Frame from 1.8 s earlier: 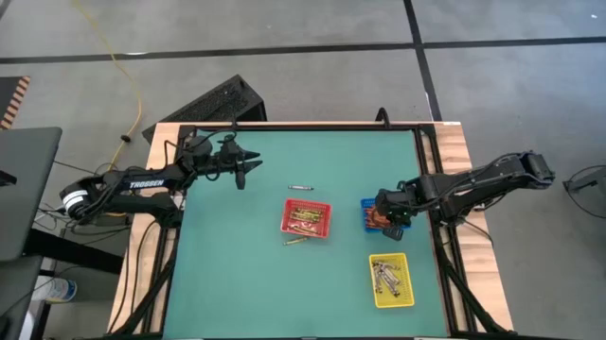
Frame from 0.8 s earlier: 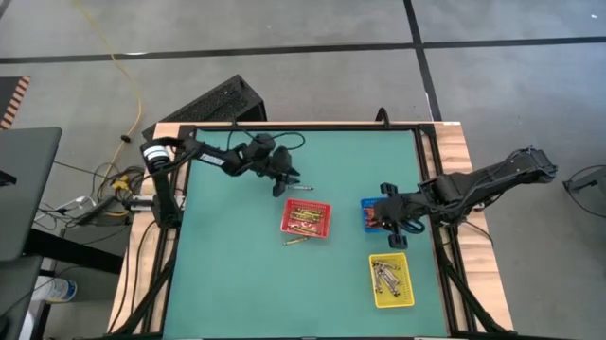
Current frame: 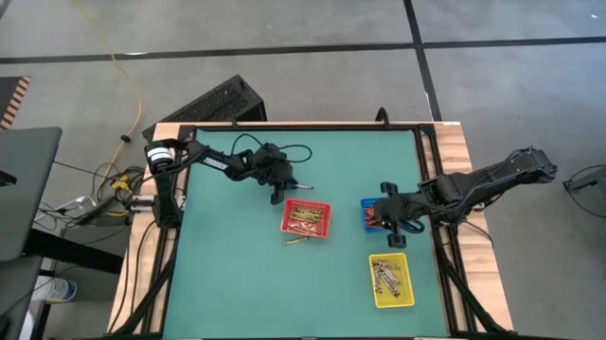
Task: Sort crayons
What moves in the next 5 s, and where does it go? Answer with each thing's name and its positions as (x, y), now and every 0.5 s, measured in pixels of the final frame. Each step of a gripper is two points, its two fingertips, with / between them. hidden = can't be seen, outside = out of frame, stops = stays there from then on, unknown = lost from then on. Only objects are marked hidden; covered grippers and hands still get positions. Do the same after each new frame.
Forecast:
silver crayon: (302, 187) (312, 181) (319, 190) (321, 198) (321, 198) (321, 197) (323, 199) (356, 229) (396, 264) stops
robot's left gripper: (294, 186)/(294, 189) (305, 174)/(305, 175) (317, 189)/(316, 190) (317, 196)/(317, 197) (317, 196)/(317, 197) (318, 195)/(317, 195) (318, 195)/(315, 199) (308, 175)/(304, 185) (312, 190)/(308, 201) (316, 213)/(315, 224) (305, 244)/(302, 257)
robot's right gripper: (371, 225)/(371, 221) (369, 223)/(369, 219) (341, 209)/(341, 204) (337, 205)/(337, 197) (328, 206)/(329, 189) (324, 200)/(325, 193) (325, 198)/(325, 197) (359, 243)/(359, 243) (404, 270)/(404, 269) (404, 276)/(405, 271) (407, 278)/(407, 274)

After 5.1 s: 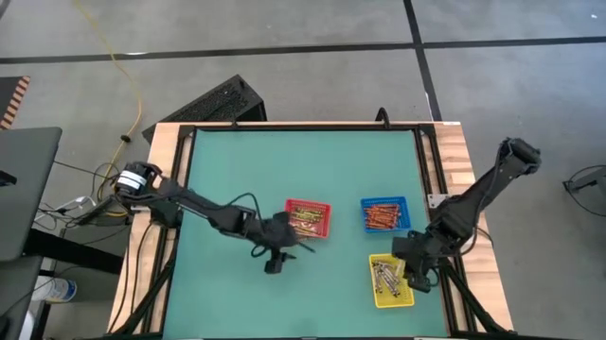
robot's right gripper: (406, 279)/(406, 274) (405, 261)/(405, 257) (402, 256)/(402, 252) (405, 249)/(406, 245) (402, 249)/(403, 245) (403, 246)/(404, 243) (404, 248)/(405, 244) (405, 247)/(407, 243) (405, 249)/(407, 245) (405, 251)/(406, 247) (401, 257)/(402, 253)

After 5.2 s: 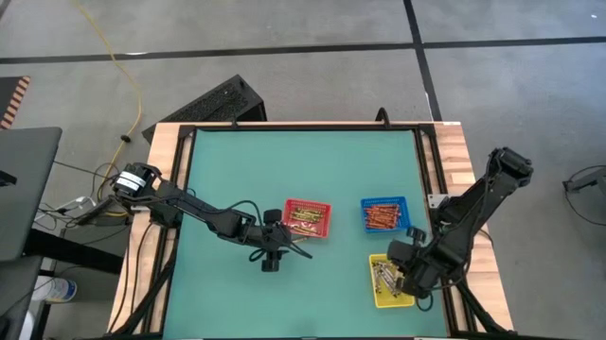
gold crayon: (296, 241) (296, 241) (299, 242) (301, 255) (308, 246) (314, 222) (315, 210) (311, 214) (309, 219) stops
robot's left gripper: (290, 238)/(289, 251) (286, 237)/(288, 249) (288, 243)/(290, 253) (289, 251)/(289, 252) (299, 250)/(299, 251) (310, 222)/(310, 222) (307, 210)/(307, 210) (303, 212)/(303, 212) (305, 213)/(305, 218) (305, 195)/(304, 204) (298, 177)/(298, 185)
robot's right gripper: (395, 263)/(396, 259) (392, 266)/(393, 262) (392, 263)/(392, 258) (391, 263)/(392, 258) (376, 264)/(376, 259) (378, 284)/(377, 279) (370, 253)/(369, 249) (366, 247)/(364, 243) (354, 222)/(354, 217) (351, 206)/(351, 202) (359, 183)/(359, 179)

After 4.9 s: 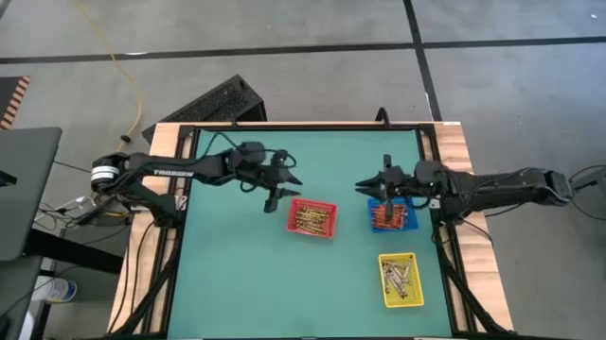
robot's left gripper: (303, 184)/(302, 193) (273, 166)/(274, 171) (250, 172)/(250, 176) (237, 174)/(238, 178) (229, 168)/(230, 172) stops
robot's right gripper: (356, 189)/(356, 185) (369, 179)/(369, 175) (377, 180)/(378, 176) (381, 183)/(381, 180) (379, 189)/(379, 186) (380, 184)/(380, 181) stops

